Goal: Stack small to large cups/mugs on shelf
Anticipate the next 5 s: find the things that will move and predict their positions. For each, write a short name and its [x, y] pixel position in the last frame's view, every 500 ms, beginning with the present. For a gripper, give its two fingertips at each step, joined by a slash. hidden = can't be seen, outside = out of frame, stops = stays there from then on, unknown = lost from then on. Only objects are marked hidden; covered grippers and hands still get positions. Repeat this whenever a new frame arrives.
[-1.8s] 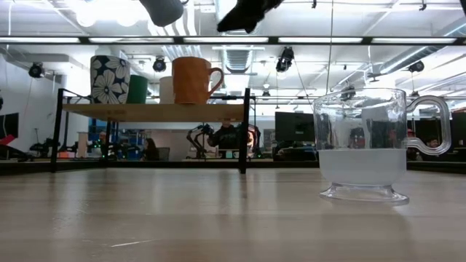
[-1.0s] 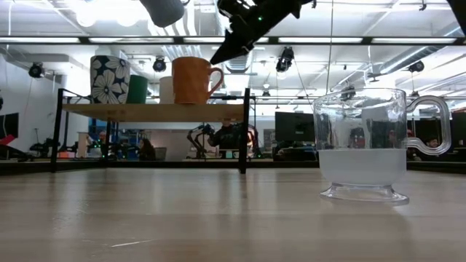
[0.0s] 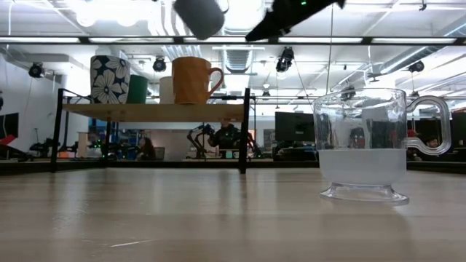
gray mug: [199, 15] [237, 23] [249, 32] [231, 50] [227, 57] [228, 65] [228, 80] [225, 81] [223, 84] [223, 86] [224, 88]
robot's left gripper: outside outside [246, 11]/[246, 11] [232, 33]/[232, 33] [229, 40]/[229, 40] [231, 48]/[231, 48] [234, 63]/[234, 63] [230, 65]/[230, 65] [230, 67]/[230, 67] [233, 70]/[233, 70] [232, 71]/[232, 71]
robot's right gripper: [243, 40]/[243, 40] [270, 29]/[270, 29] [271, 29]/[271, 29] [272, 31]/[272, 31] [273, 35]/[273, 35] [276, 42]/[276, 42] [276, 42]/[276, 42] stops

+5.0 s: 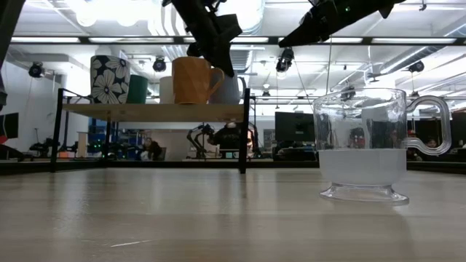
orange mug: [194, 81] [194, 81] [194, 81] [194, 81] [193, 80] [188, 80] [183, 79] [176, 82] [167, 82] stops
robot's left gripper: [232, 71]/[232, 71] [231, 71]/[233, 71] [228, 48]/[231, 47] [196, 32]/[197, 32] [187, 66]/[187, 66] [181, 70]/[181, 70] [179, 70]/[179, 70] [164, 72]/[164, 72] [155, 73]/[155, 73] [162, 58]/[162, 58] [179, 14]/[179, 14]
robot's right gripper: [278, 46]/[278, 46] [278, 46]/[278, 46] [278, 46]/[278, 46] [278, 46]/[278, 46] [278, 46]/[278, 46] [278, 46]/[278, 46] [278, 46]/[278, 46] [277, 45]/[277, 45] [277, 44]/[277, 44] [277, 44]/[277, 44] [257, 59]/[257, 59]

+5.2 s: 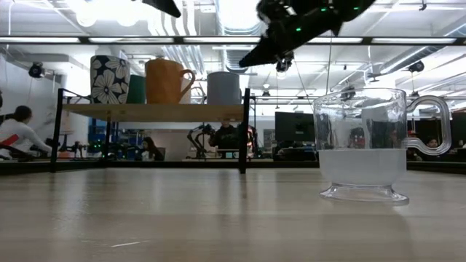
robot's left gripper: [178, 13]/[178, 13] [168, 6]/[168, 6] [167, 5]/[167, 5] [169, 8]/[169, 8] [169, 8]/[169, 8] [169, 8]/[169, 8] [169, 8]/[169, 8] [170, 14]/[170, 14] outside outside outside
robot's right gripper: [239, 64]/[239, 64] [217, 80]/[217, 80] [220, 82]/[220, 82] [221, 82]/[221, 82] [219, 88]/[219, 88] [220, 87]/[220, 87] [220, 87]/[220, 87] [222, 76]/[222, 76] [242, 39]/[242, 39] [297, 34]/[297, 34] outside

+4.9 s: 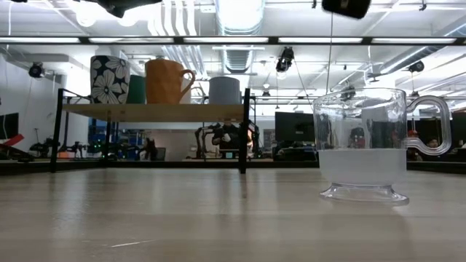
clear footed mug: [368, 143] [368, 143] [367, 143] [364, 143] [363, 143] [364, 136] [355, 113] [296, 68] [237, 23] [230, 42] [224, 61]
robot's right gripper: outside outside [392, 2]/[373, 32] [374, 68]/[357, 86] [366, 69]/[349, 87] [359, 101]/[353, 105] [349, 68]/[349, 68] outside outside [227, 19]/[227, 19] [223, 43]/[223, 43]

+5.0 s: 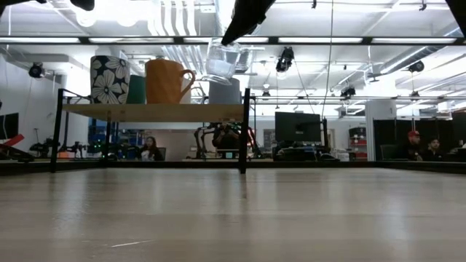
clear footed mug: [224, 61] [223, 72] [221, 76] [221, 78] [220, 80] [218, 82] [216, 84] [216, 84] stops
robot's right gripper: [223, 43]/[223, 43] [222, 57]/[222, 57] [220, 61]/[220, 61] [218, 62]/[218, 62] [218, 63]/[218, 63] [216, 61]/[216, 62] [215, 59]/[215, 61] [204, 34]/[204, 35] [206, 79]/[206, 79] [209, 83]/[209, 83] [211, 83]/[211, 83]

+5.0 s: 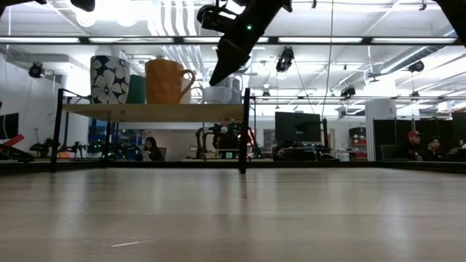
robot's left gripper: outside outside outside outside [201, 35]/[201, 35] [207, 61]/[207, 61] [204, 70]/[204, 70] [205, 72]/[205, 72] stops
robot's right gripper: [211, 83]/[211, 83] [216, 64]/[216, 64] [247, 43]/[247, 43] [274, 24]/[274, 24] [286, 34]/[286, 34] [291, 44]/[291, 44] [293, 50]/[293, 50] stops

